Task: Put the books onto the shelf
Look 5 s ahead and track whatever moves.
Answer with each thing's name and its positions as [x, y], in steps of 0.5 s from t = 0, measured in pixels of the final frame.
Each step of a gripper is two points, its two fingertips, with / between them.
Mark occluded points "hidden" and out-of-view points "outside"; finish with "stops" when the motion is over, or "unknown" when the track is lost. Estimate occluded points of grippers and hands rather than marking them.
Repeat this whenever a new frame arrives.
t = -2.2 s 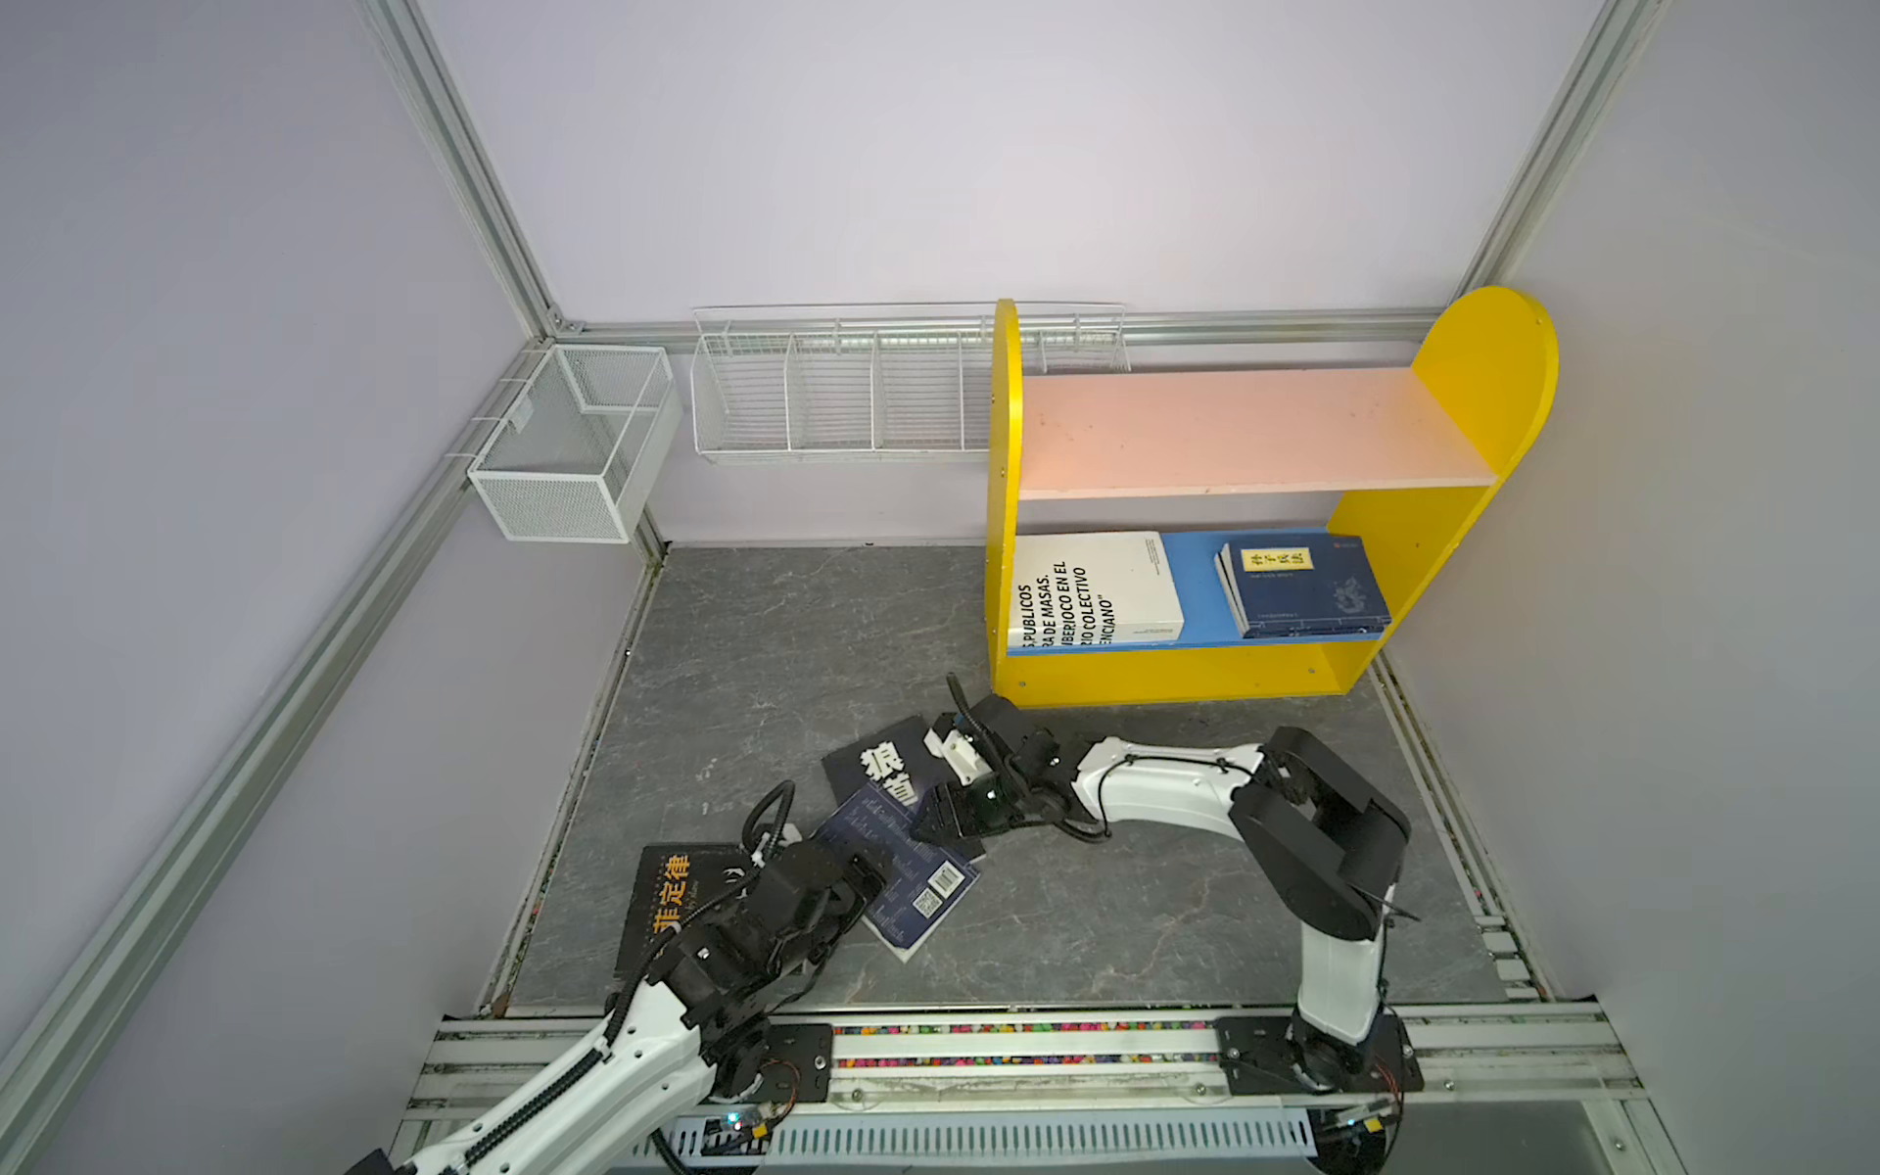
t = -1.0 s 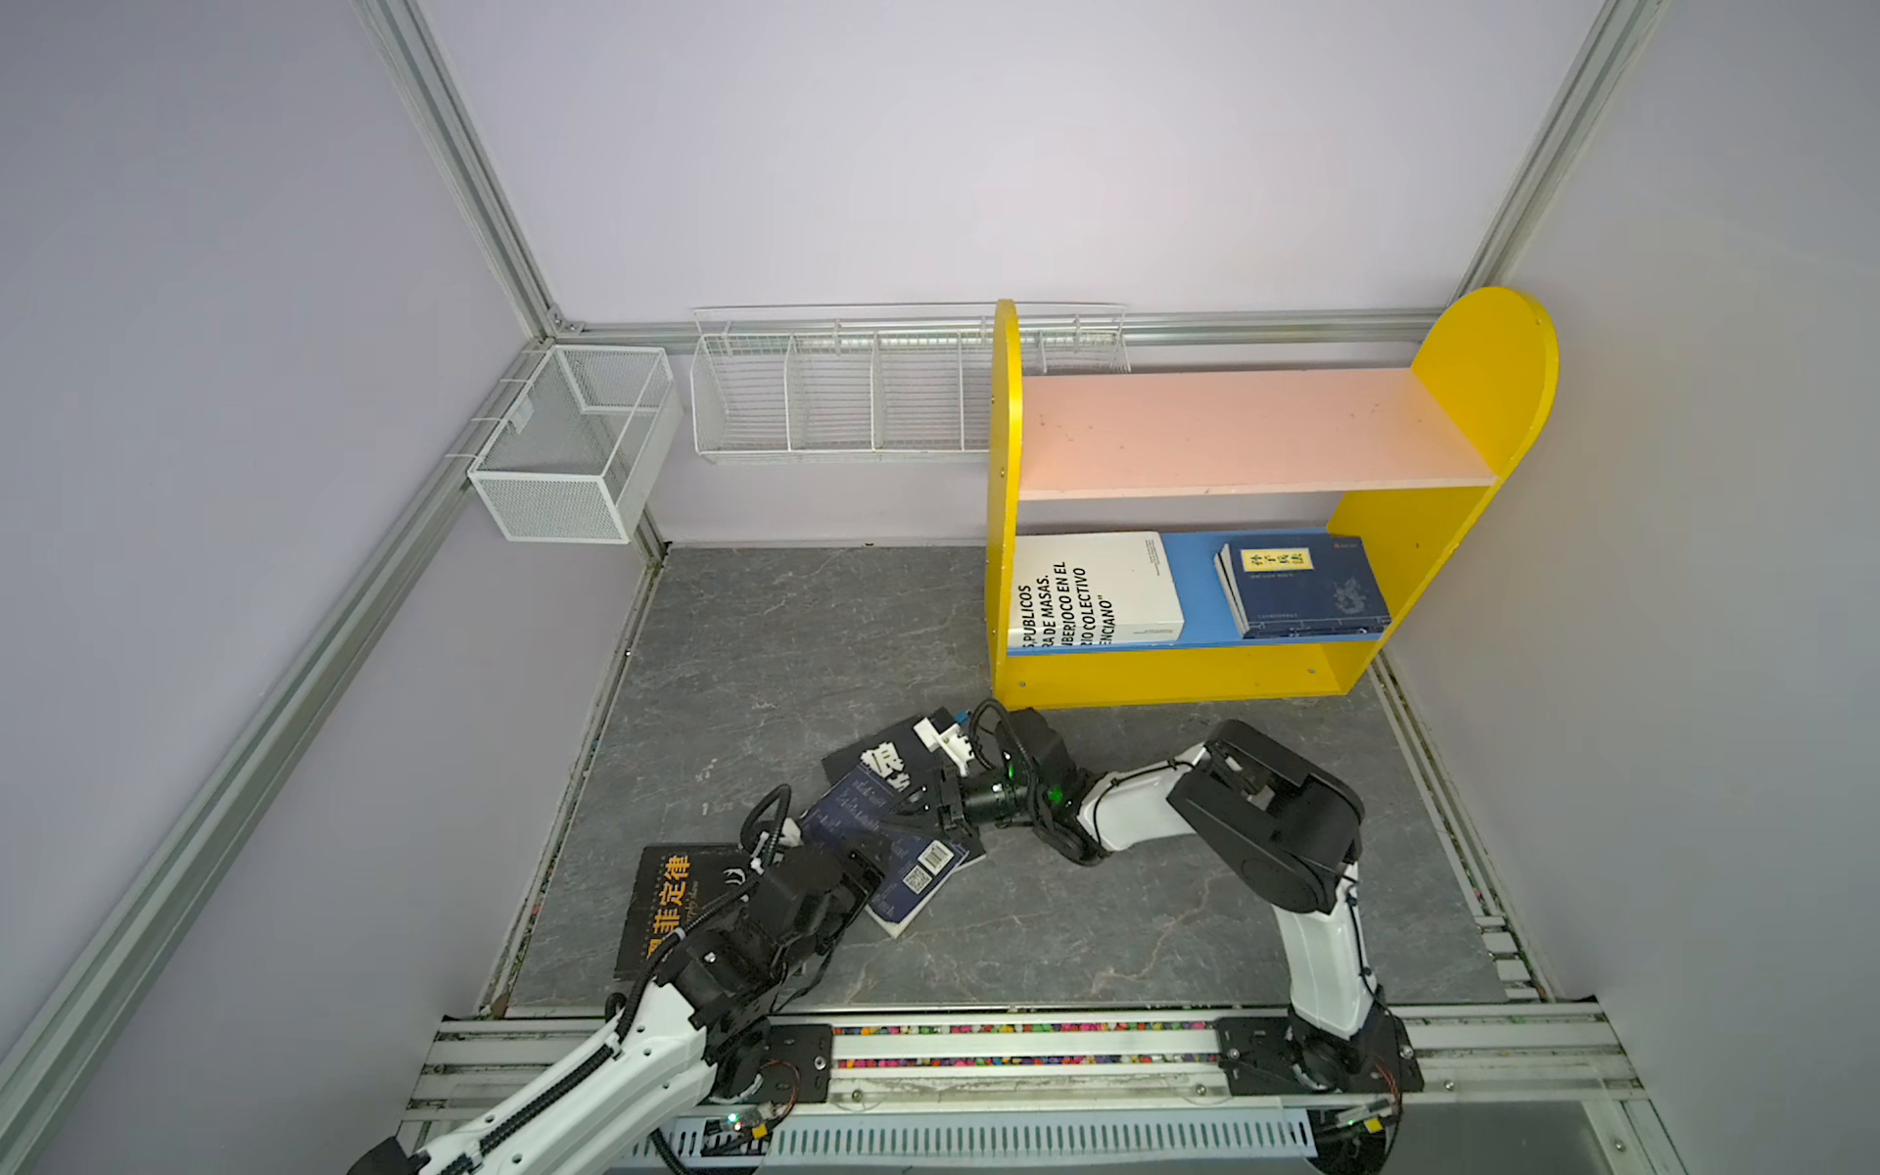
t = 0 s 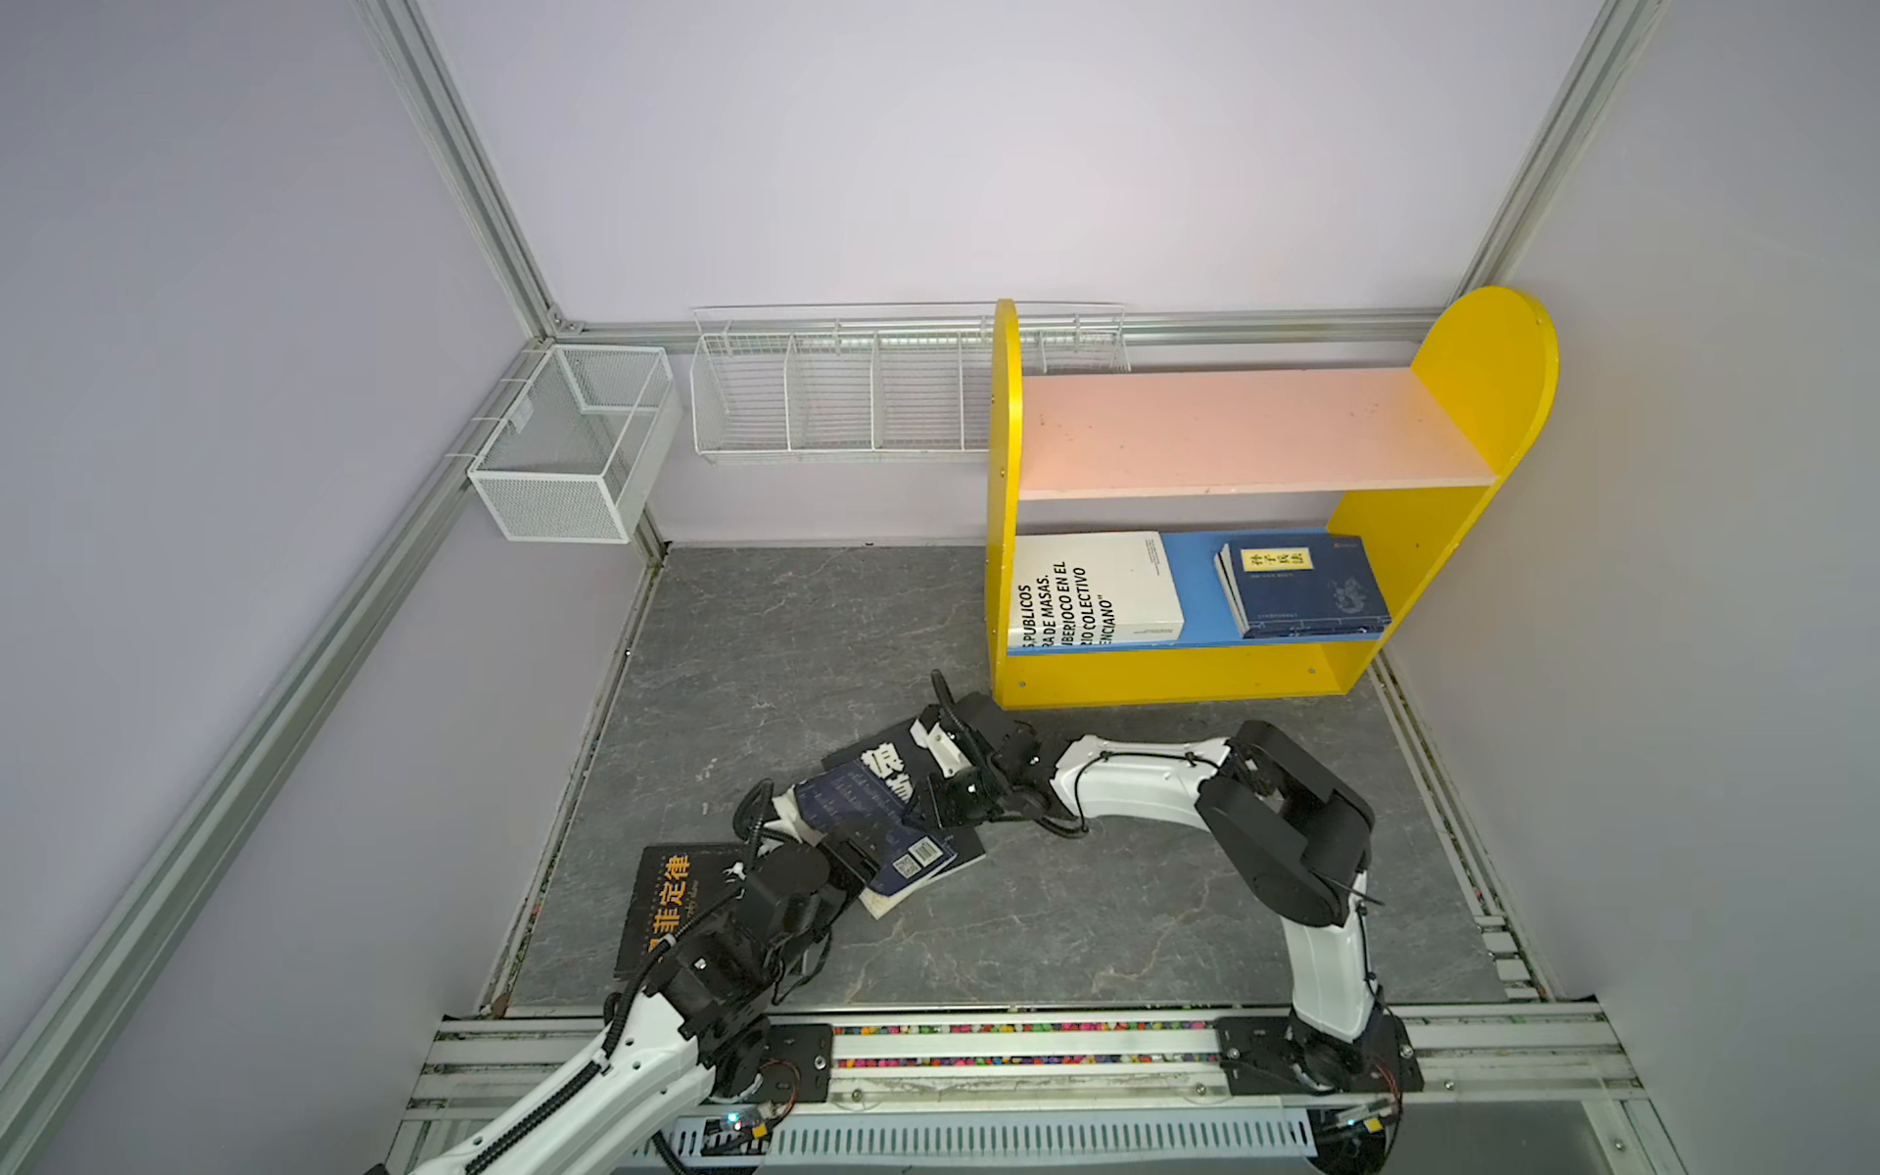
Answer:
navy blue book with QR codes: [873, 834] [866, 826] [866, 822] [887, 764] [995, 720] [1039, 708] [1050, 706] [1108, 689] [1198, 663] [1264, 603] [1305, 559]
left gripper: [864, 837]/[858, 861] [857, 833]/[854, 850] [864, 831]/[861, 843] [887, 770]/[884, 778] [992, 731]/[989, 740] [1026, 718]/[1023, 727] [1032, 711]/[1029, 720] [1026, 692]/[1021, 704] [1013, 666]/[1005, 681] [1004, 660]/[995, 678] [998, 669]/[989, 687]
right gripper: [908, 805]/[922, 820] [906, 809]/[920, 822] [905, 811]/[920, 822] [949, 711]/[958, 726] [1056, 716]/[1068, 707] [1088, 734]/[1097, 746] [1093, 720]/[1102, 731] [1141, 702]/[1148, 713] [1216, 683]/[1220, 693] [1270, 623]/[1273, 632] [1306, 573]/[1307, 584]

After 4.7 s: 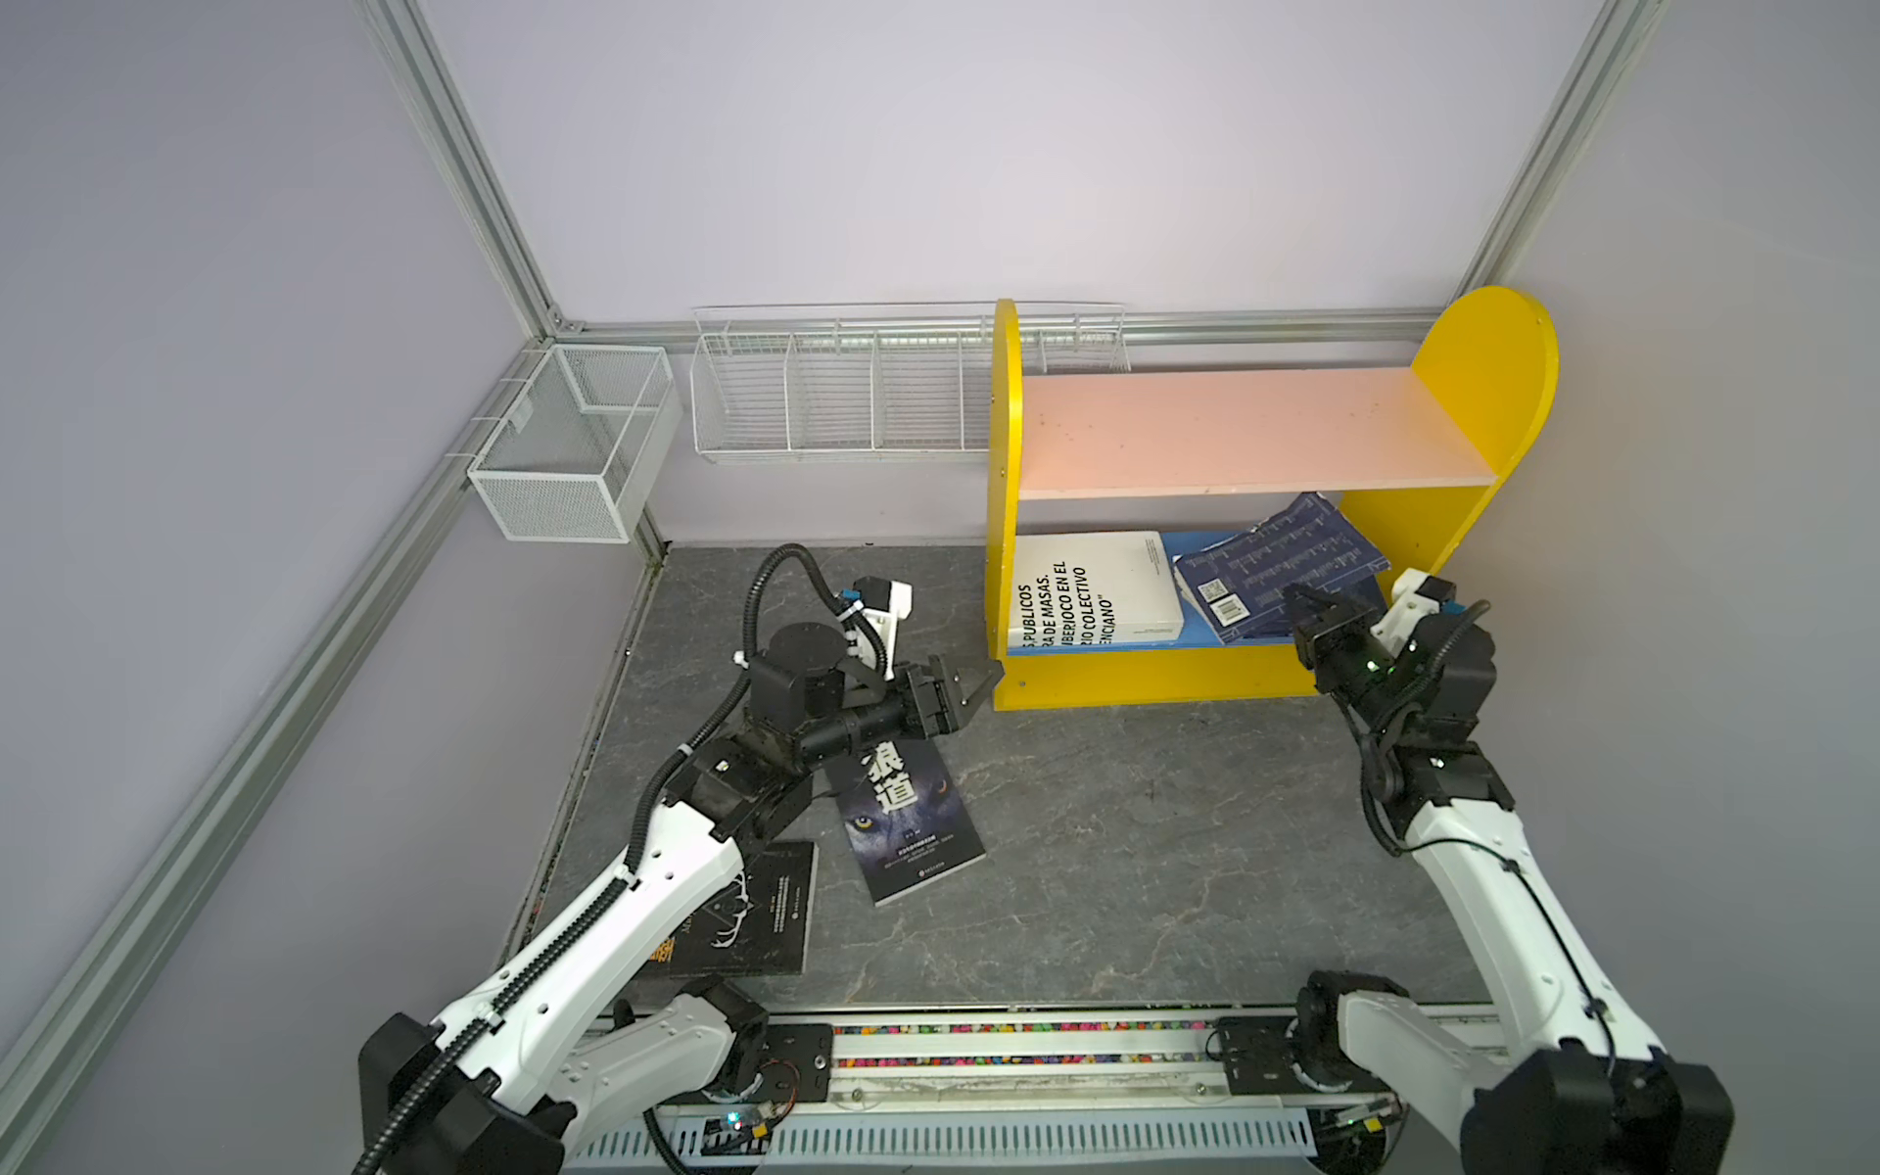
navy blue book with QR codes: [1284, 570] [1319, 552] [1318, 573] [1322, 578] [1319, 577] [1309, 581] stops
right gripper: [1287, 587]/[1289, 596] [1319, 564]/[1319, 576] [1318, 590]/[1318, 602] [1324, 594]/[1324, 606] [1322, 589]/[1322, 602] [1314, 593]/[1315, 610] [1312, 597]/[1315, 619] [1313, 596]/[1315, 621] [1300, 597]/[1304, 622] [1266, 592]/[1274, 616] [1233, 593]/[1242, 613]

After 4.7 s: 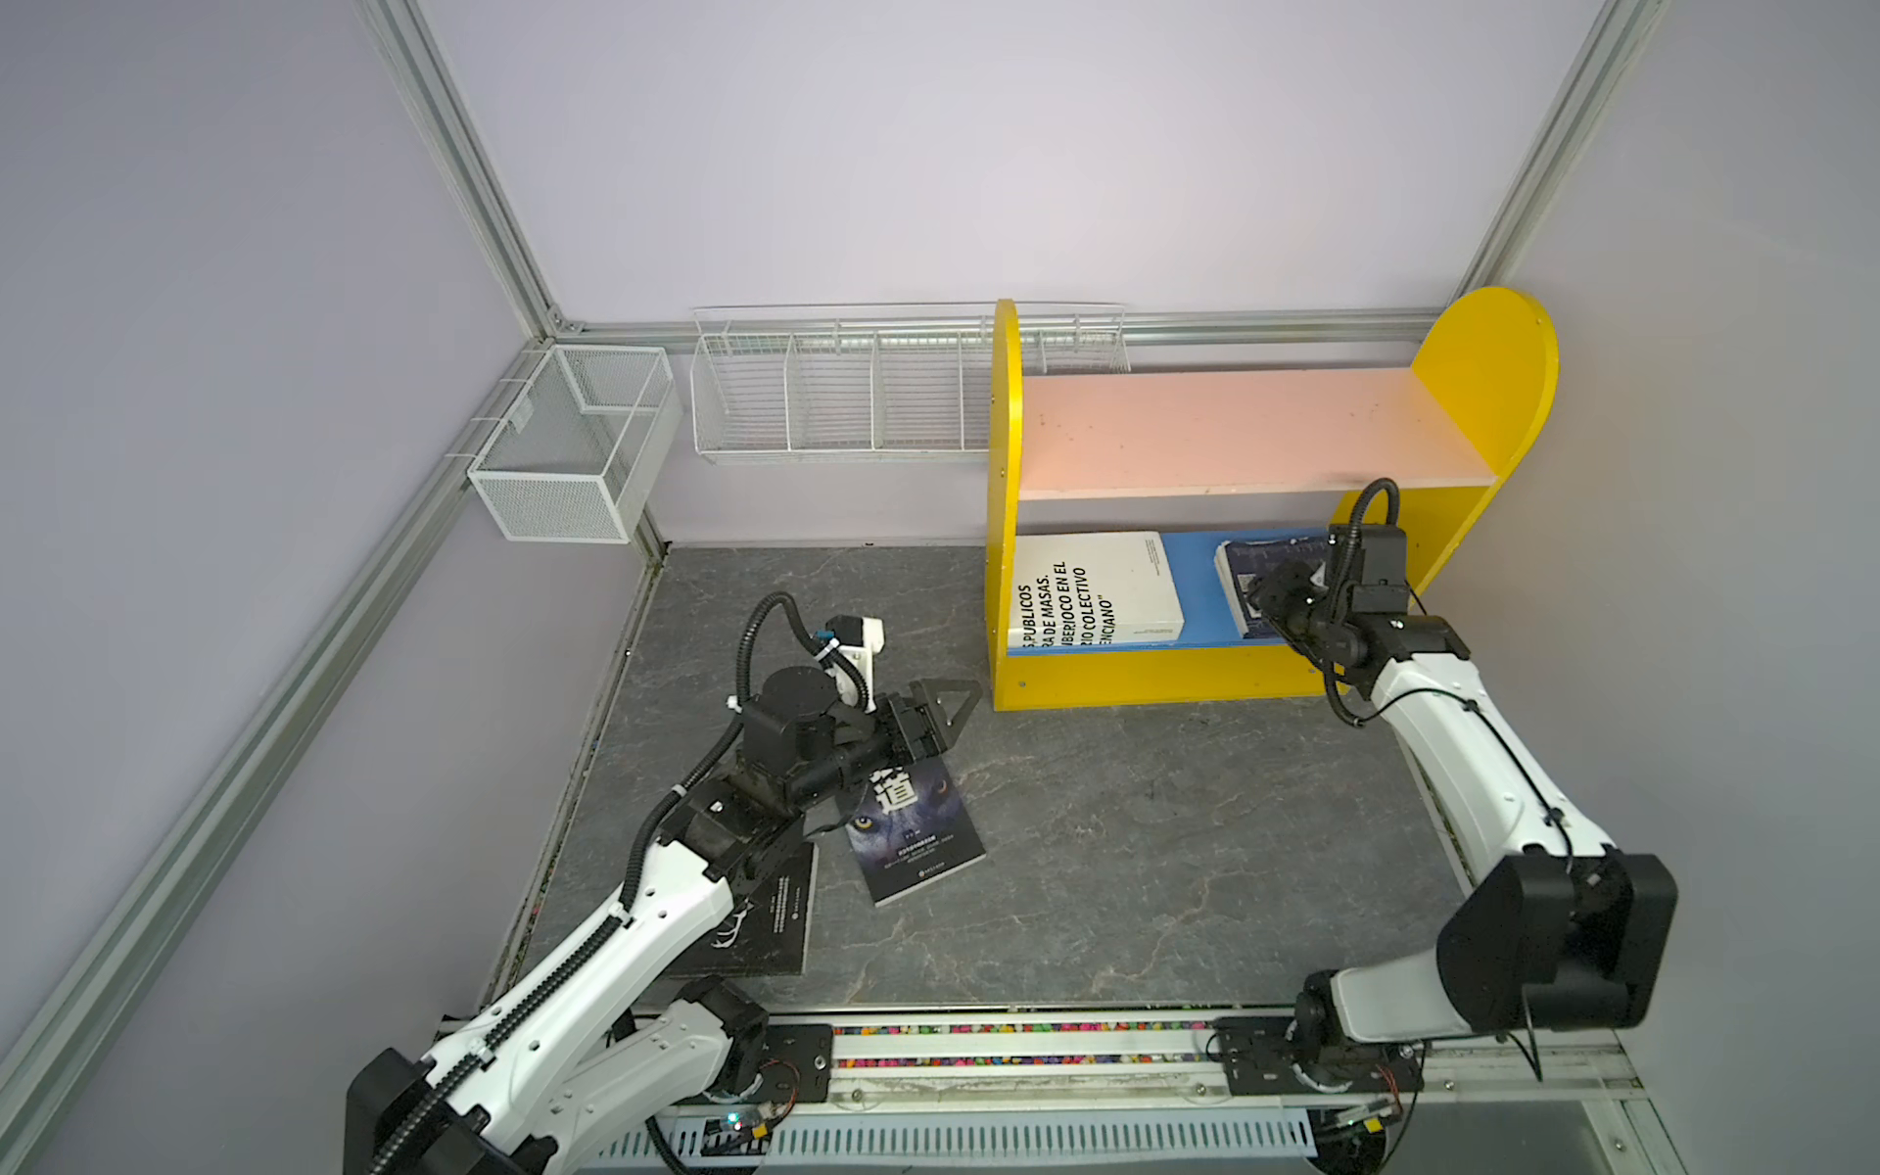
black book with wolf eyes: [905, 808] [905, 808] [905, 808] [905, 808] [905, 808] [905, 808] [905, 808] [904, 806] [900, 797] [890, 779] [872, 782]
left gripper: [978, 681]/[972, 699] [973, 685]/[967, 702] [969, 687]/[963, 705] [967, 687]/[961, 705] [954, 697]/[949, 714] [914, 748]/[911, 767] [902, 805]/[902, 825] [900, 806]/[900, 827] [891, 811]/[893, 834] [878, 800]/[885, 825] [876, 794]/[883, 820]
right gripper: [1249, 587]/[1257, 611] [1222, 597]/[1231, 614] [1201, 605]/[1210, 616] [1199, 602]/[1208, 614] [1182, 605]/[1190, 617] [1115, 663]/[1124, 677] [1013, 756]/[1022, 771] [949, 768]/[958, 787] [934, 761]/[945, 783] [912, 765]/[924, 788] [904, 771]/[915, 797]

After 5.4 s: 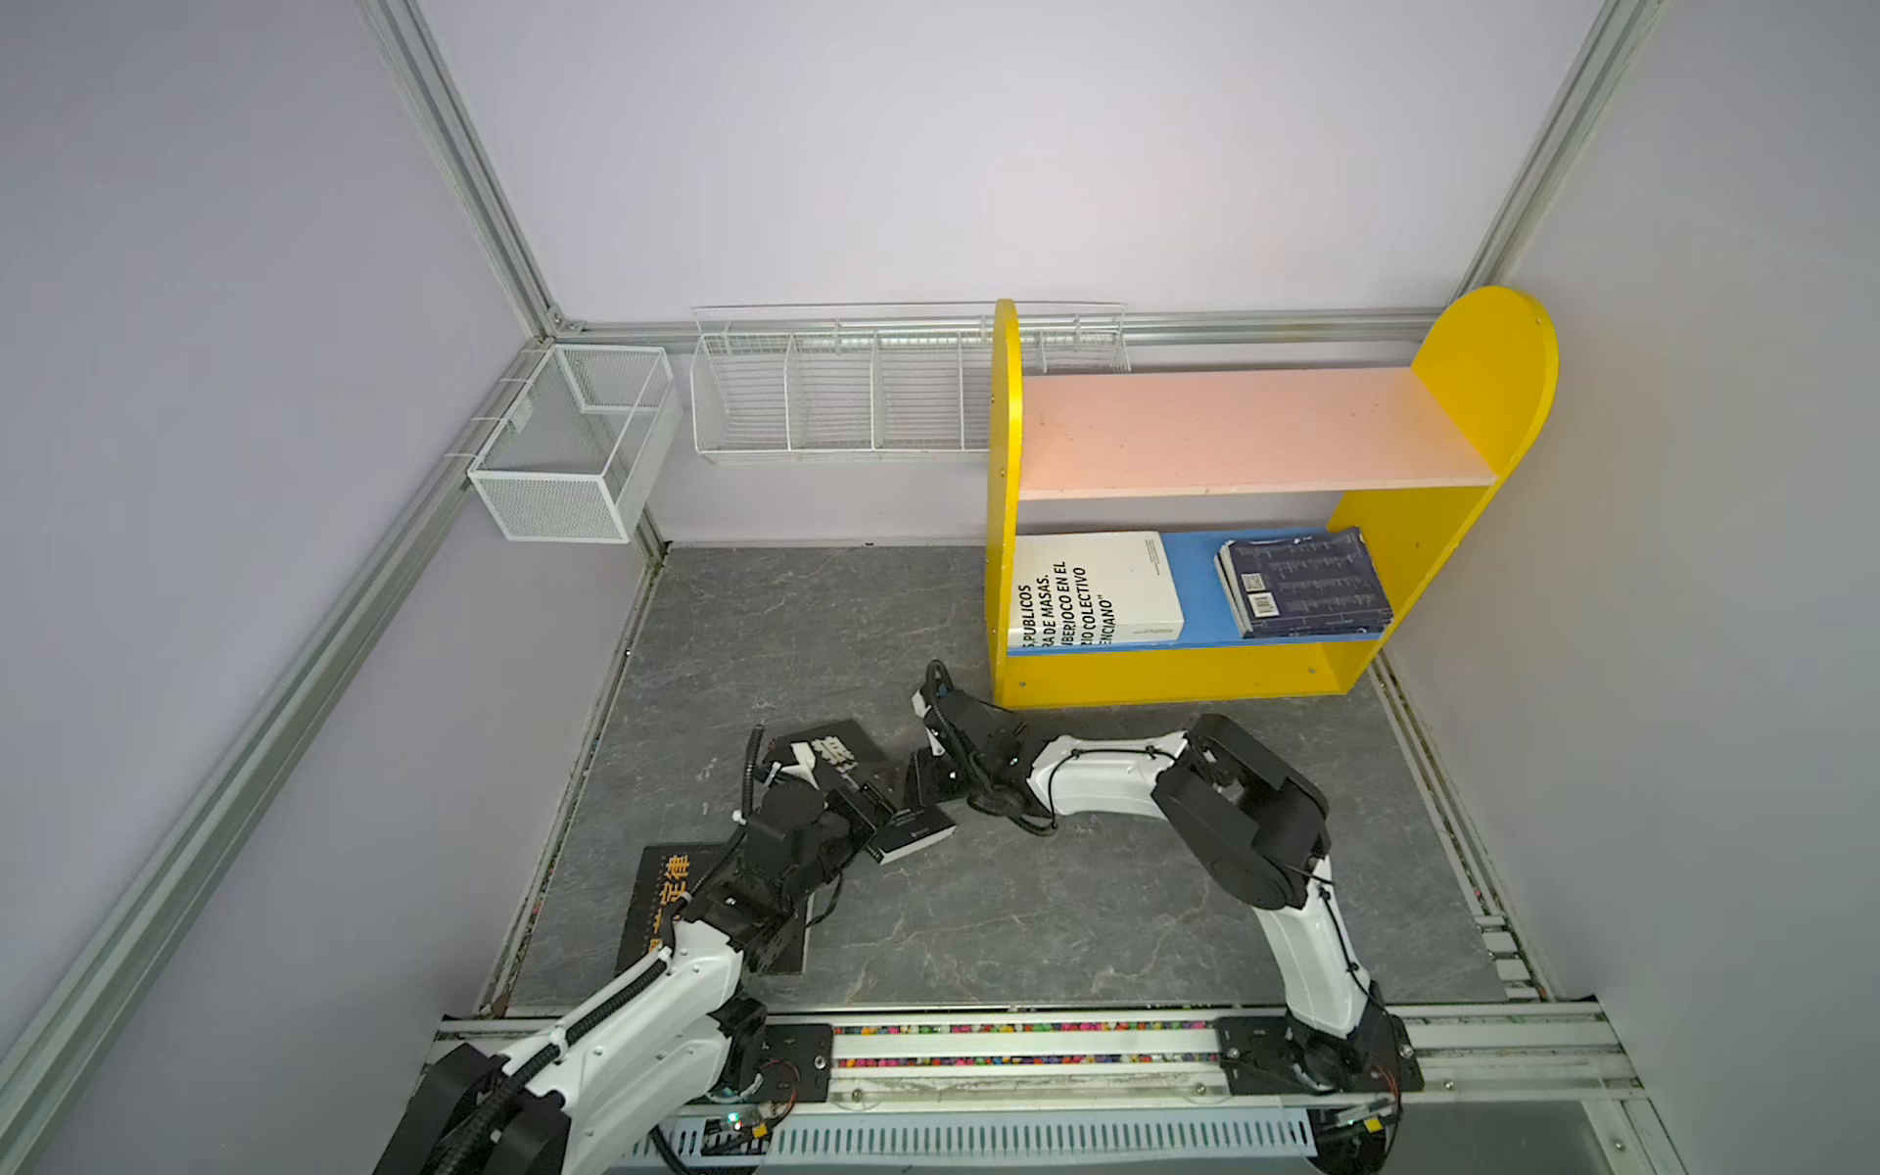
black book with wolf eyes: [864, 790] [866, 793] [863, 750] [859, 707] [887, 579] [931, 477] [963, 468] [983, 474] [1005, 476] [1079, 509] [1133, 560]
left gripper: [878, 793]/[881, 814] [873, 796]/[875, 808] [869, 767]/[870, 778] [865, 738]/[865, 747] [893, 624]/[896, 633] [934, 532]/[940, 541] [962, 523]/[967, 532] [979, 525]/[985, 534] [999, 529]/[1005, 539] [1006, 554]/[1008, 575] [1023, 581]/[1018, 602]
right gripper: [905, 775]/[916, 799] [899, 781]/[911, 802] [916, 737]/[928, 758] [934, 693]/[946, 714] [978, 677]/[994, 680] [1010, 652]/[1027, 638] [1019, 608]/[1036, 594] [1027, 575]/[1046, 571] [1031, 548]/[1039, 555] [1108, 561]/[1114, 570] [1165, 603]/[1171, 611]

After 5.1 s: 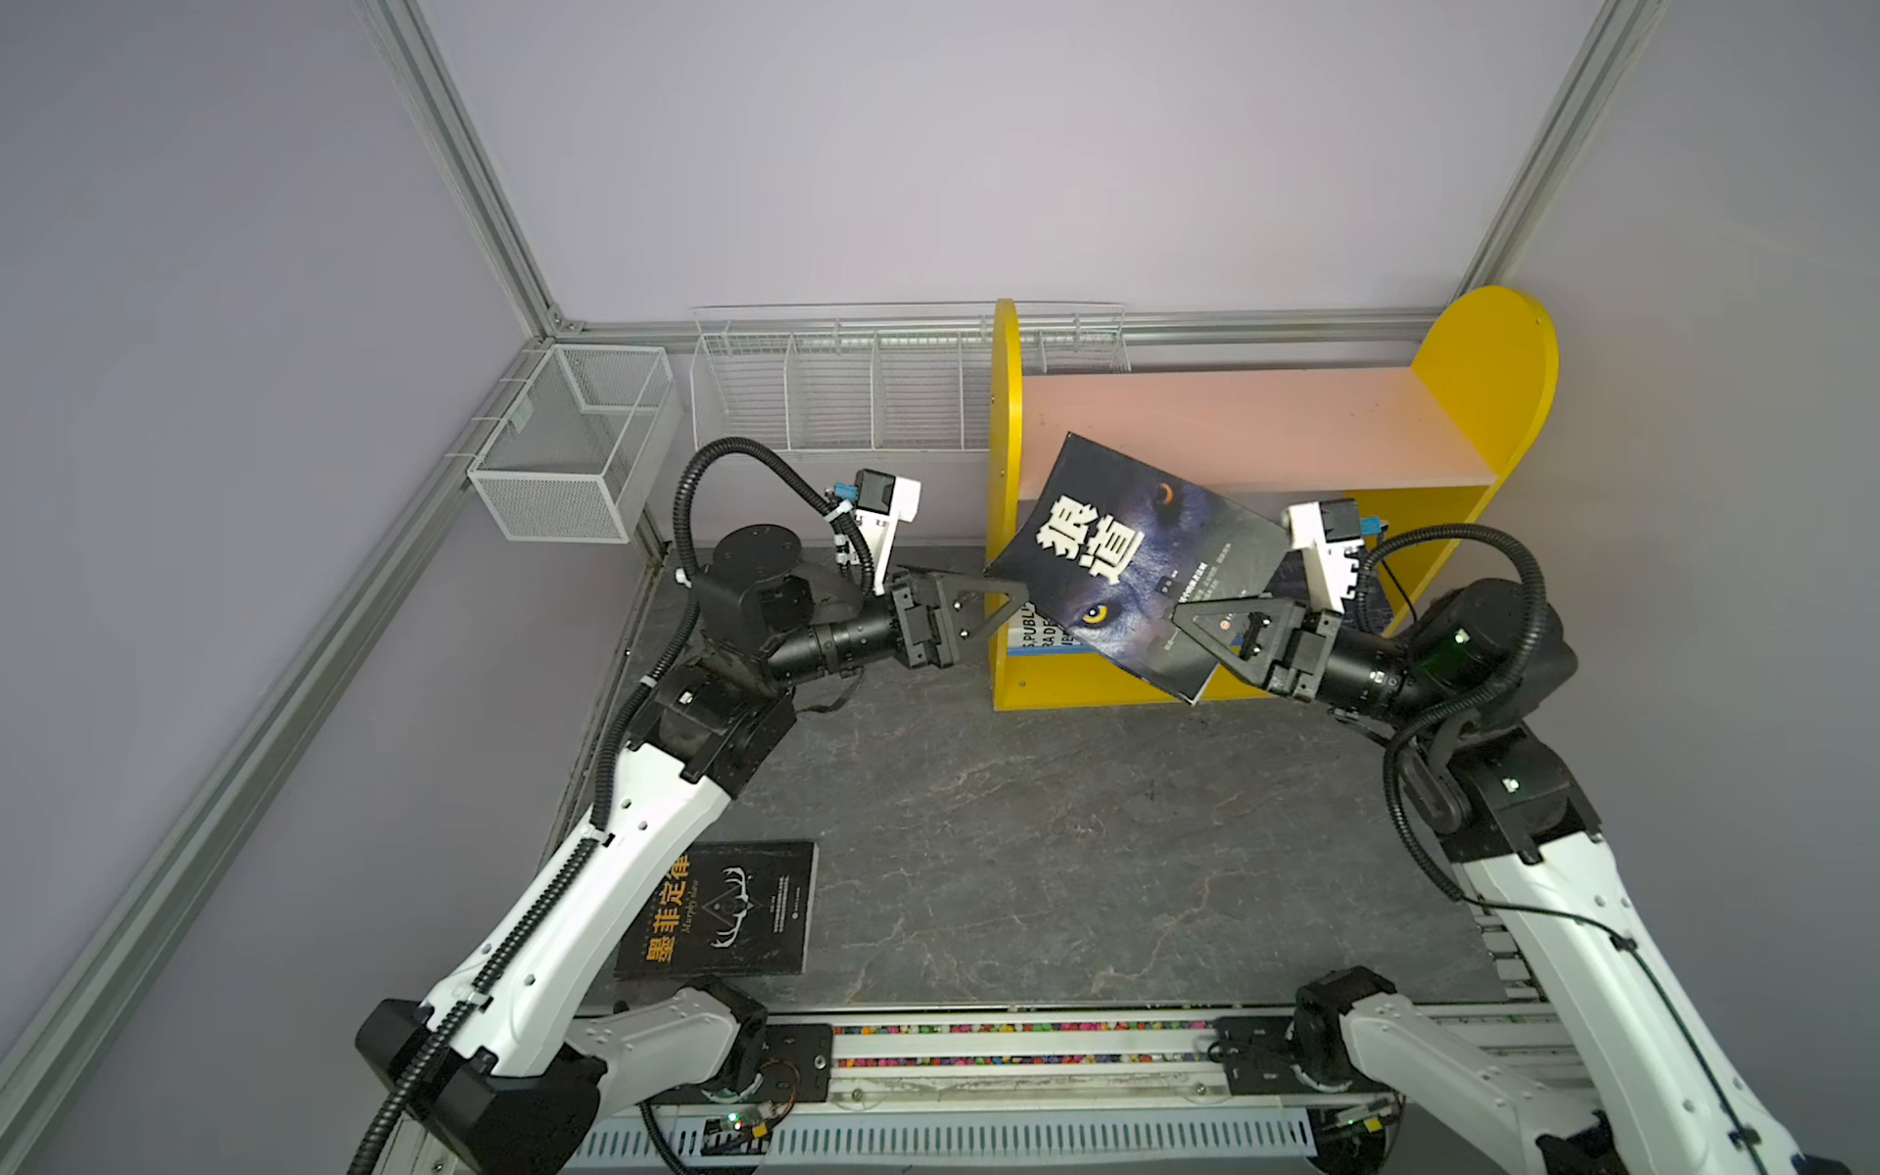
black book with wolf eyes: [1140, 567] [1125, 619] [1116, 642] [1105, 633] [1095, 617] [1113, 610] [1155, 619] [1164, 623] [1172, 630] [1175, 651] [1172, 599]
left gripper: [1025, 585]/[1019, 605] [1042, 606]/[1032, 626] [1047, 610]/[1041, 624] [1034, 603]/[1033, 612] [1022, 597]/[1022, 606] [1040, 602]/[1040, 611] [1084, 618]/[1084, 627] [1098, 622]/[1098, 630] [1089, 617]/[1094, 637] [1029, 591]/[1033, 625] [957, 603]/[959, 633]
right gripper: [1172, 608]/[1178, 617] [1172, 656]/[1178, 663] [1172, 677]/[1178, 683] [1176, 665]/[1183, 674] [1187, 659]/[1196, 668] [1214, 708]/[1224, 695] [1218, 705]/[1232, 691] [1202, 679]/[1216, 678] [1195, 664]/[1207, 673] [1195, 678]/[1200, 686] [1194, 628]/[1200, 636]

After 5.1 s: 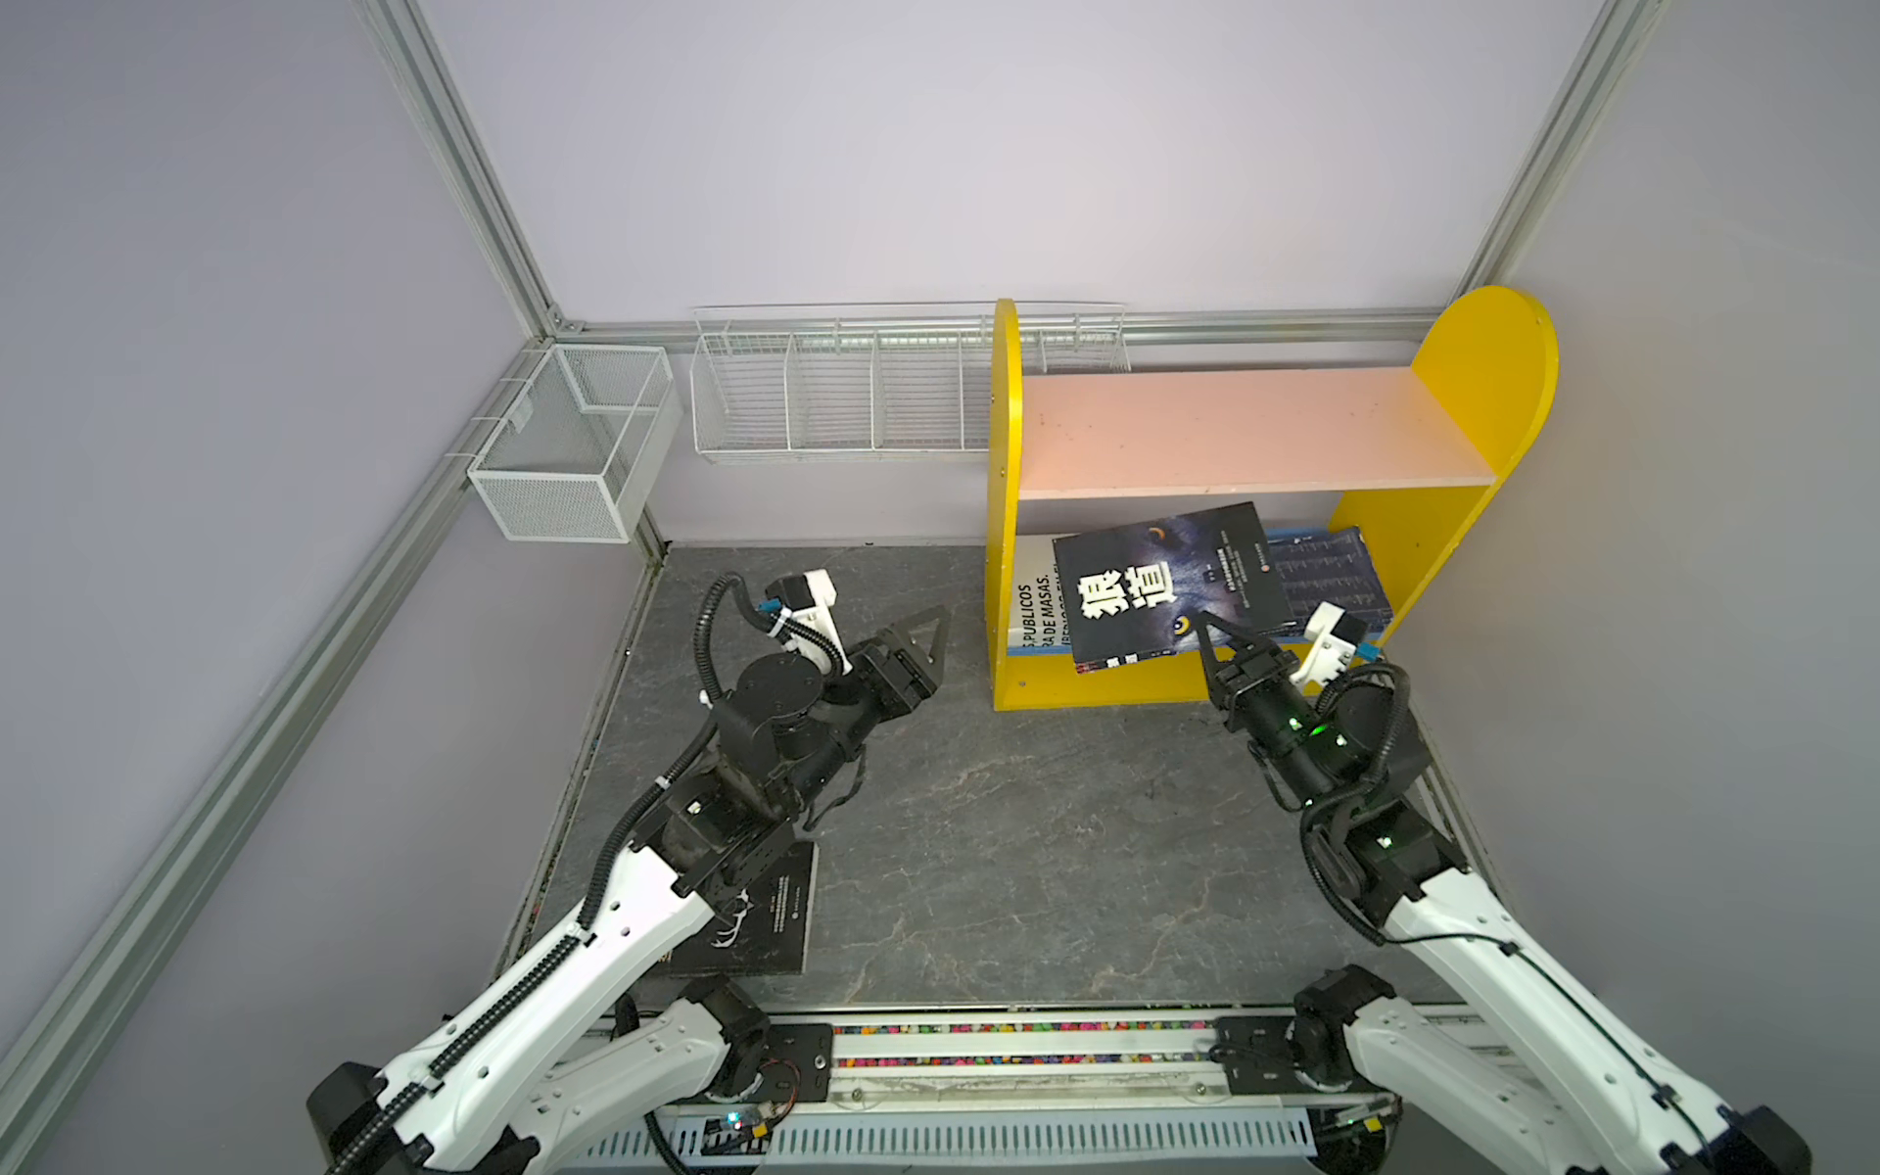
black book with wolf eyes: [1172, 585] [1122, 561] [1124, 535] [1113, 579] [1110, 587] [1101, 570] stops
right gripper: [1195, 614]/[1202, 623] [1140, 576]/[1146, 585] [1142, 539]/[1147, 548] [1128, 599]/[1134, 608] [1128, 602]/[1134, 611] [1113, 587]/[1119, 599] [1104, 582]/[1110, 596] [1098, 585]/[1105, 603] [1098, 586]/[1106, 607] [1122, 583]/[1127, 606] [1143, 590]/[1148, 608]

